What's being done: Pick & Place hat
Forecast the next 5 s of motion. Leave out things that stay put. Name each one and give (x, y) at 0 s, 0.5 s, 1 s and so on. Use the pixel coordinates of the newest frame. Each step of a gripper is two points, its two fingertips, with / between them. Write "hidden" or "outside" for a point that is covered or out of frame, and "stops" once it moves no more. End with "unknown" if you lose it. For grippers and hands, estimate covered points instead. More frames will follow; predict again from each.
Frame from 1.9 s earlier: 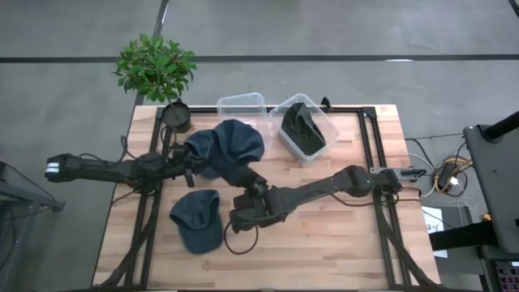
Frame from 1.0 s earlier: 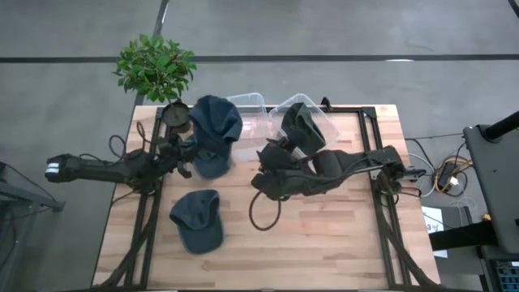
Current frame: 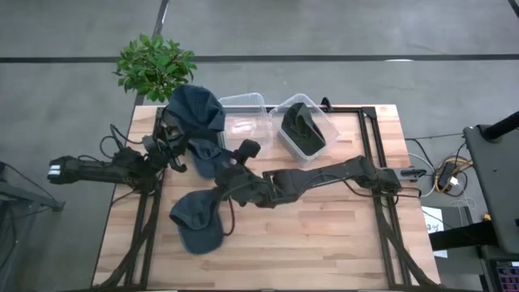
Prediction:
navy blue baseball cap: (196, 114) (196, 114) (196, 115) (195, 115) (197, 115) (198, 114) (195, 113) (206, 106) (217, 98) (239, 95) (238, 109)
robot's right gripper: (213, 158)/(220, 147) (216, 155)/(221, 148) (223, 147)/(228, 142) (219, 150)/(223, 145) (219, 153)/(223, 147) (220, 137)/(225, 132) (221, 134)/(222, 133) (228, 130)/(228, 130) (249, 107)/(249, 107) (261, 101)/(261, 101) (256, 113)/(256, 113)

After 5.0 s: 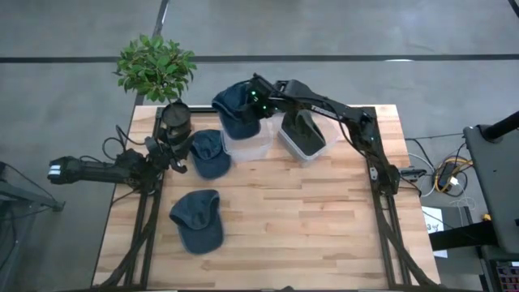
navy blue baseball cap: (238, 109) (241, 116) (244, 122) (247, 128) stops
robot's right gripper: (256, 113)/(256, 113) (261, 119)/(261, 119) (260, 123)/(264, 121) (254, 124)/(261, 120) (245, 159)/(250, 152) (233, 201)/(238, 193) (228, 217)/(233, 211) (221, 222)/(226, 216) (220, 220)/(225, 215) (221, 222)/(225, 217) (221, 224)/(224, 221)

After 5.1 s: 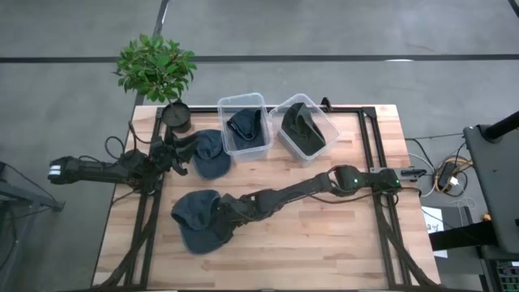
navy blue baseball cap: (200, 221) (200, 221) (220, 195) (239, 119) (238, 99) (236, 109) (239, 117) (242, 121) stops
robot's left gripper: (197, 136)/(198, 140) (197, 136)/(198, 141) (198, 138)/(199, 142) (198, 138)/(199, 142) (198, 138)/(199, 142) (199, 139)/(200, 143) (201, 141)/(201, 146) (202, 142)/(202, 146) (203, 145)/(204, 149) (206, 153)/(206, 158) (210, 157)/(210, 164)
robot's right gripper: (222, 223)/(223, 221) (225, 217)/(225, 217) (247, 194)/(247, 194) (271, 136)/(271, 136) (265, 109)/(265, 109) (258, 114)/(258, 114) (259, 125)/(259, 125) (255, 127)/(261, 124) (245, 147)/(250, 141) (246, 194)/(247, 188) (252, 229)/(252, 224)

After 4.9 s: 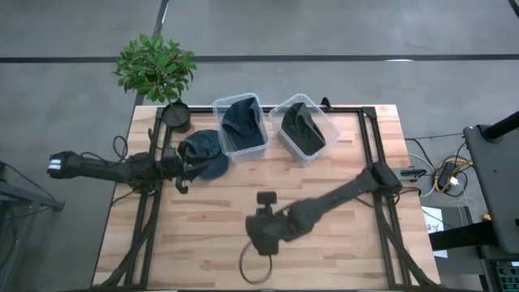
navy blue baseball cap: (207, 154) (207, 154) (207, 154) (207, 154) (207, 154) (207, 154) (202, 150) (200, 153) (203, 155) (219, 152) (228, 134)
robot's left gripper: (209, 158)/(208, 164) (223, 163)/(223, 171) (219, 171)/(221, 179) (211, 176)/(212, 182) (208, 179)/(209, 186) (209, 179)/(208, 185) (209, 171)/(209, 175) (212, 177)/(212, 177) (208, 176)/(208, 176) (222, 175)/(222, 175) (228, 158)/(228, 158)
robot's right gripper: (253, 222)/(253, 217) (258, 248)/(257, 244) (267, 256)/(266, 252) (269, 259)/(269, 255) stops

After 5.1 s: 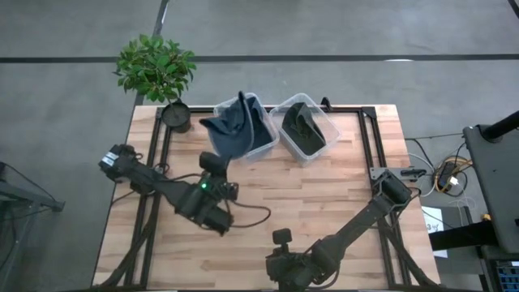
navy blue baseball cap: (230, 129) (242, 114) (248, 122) stops
robot's left gripper: (228, 153)/(228, 153) (242, 135)/(242, 135) (250, 142)/(250, 142) (246, 144)/(246, 147) (245, 135)/(246, 139) (242, 139)/(242, 142) (238, 132)/(238, 135) (234, 128)/(235, 131) (238, 131)/(239, 134) (235, 134)/(236, 138) (237, 126)/(241, 133)

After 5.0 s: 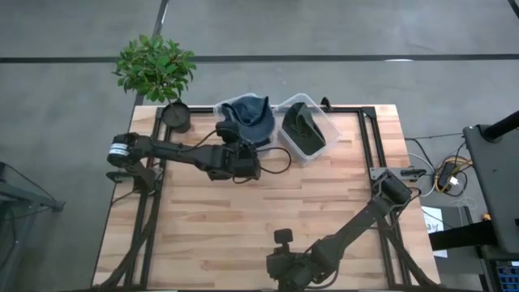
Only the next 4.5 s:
robot's left gripper: (237, 126)/(241, 133) (223, 128)/(227, 135) (237, 157)/(240, 163) (240, 195)/(240, 202) (210, 198)/(207, 205) (202, 201)/(198, 208) (199, 190)/(196, 197) (193, 181)/(191, 187) (198, 183)/(196, 189) (200, 170)/(200, 176)
robot's right gripper: (267, 261)/(267, 258) (269, 260)/(268, 257) (269, 255)/(269, 253) (277, 250)/(277, 248) (297, 230)/(297, 228) (313, 216)/(312, 214) (327, 204)/(326, 202) (331, 200)/(331, 199) (334, 199)/(333, 197) (332, 192)/(331, 190)

